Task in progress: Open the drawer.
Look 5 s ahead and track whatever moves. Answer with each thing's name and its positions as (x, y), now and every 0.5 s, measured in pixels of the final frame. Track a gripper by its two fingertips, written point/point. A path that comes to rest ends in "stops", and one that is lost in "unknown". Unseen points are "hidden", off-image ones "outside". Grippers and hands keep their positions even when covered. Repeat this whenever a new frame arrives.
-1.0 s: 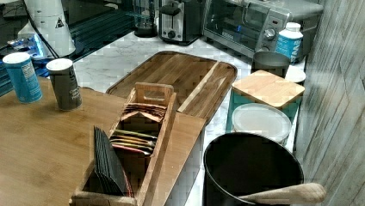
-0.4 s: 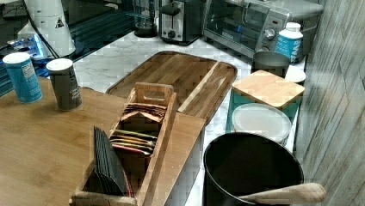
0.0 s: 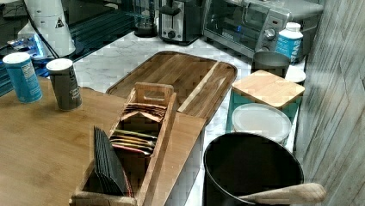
black robot gripper: (170, 8)/(199, 6) (163, 29)/(189, 23) (156, 50)/(178, 41) (154, 66)/(174, 55) (150, 78)/(169, 66) (138, 88)/(160, 75) (125, 97)/(150, 84) (125, 103)/(149, 90) (124, 108)/(148, 97) (126, 108)/(151, 97) (130, 105)/(156, 94)

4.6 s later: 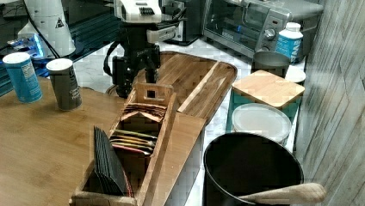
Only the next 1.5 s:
wooden drawer with black handle: hidden hidden (125, 114) (141, 95)
black robot gripper: (127, 108)/(151, 97) (131, 104)/(157, 94) (142, 94)/(166, 86) (162, 75)/(180, 71)

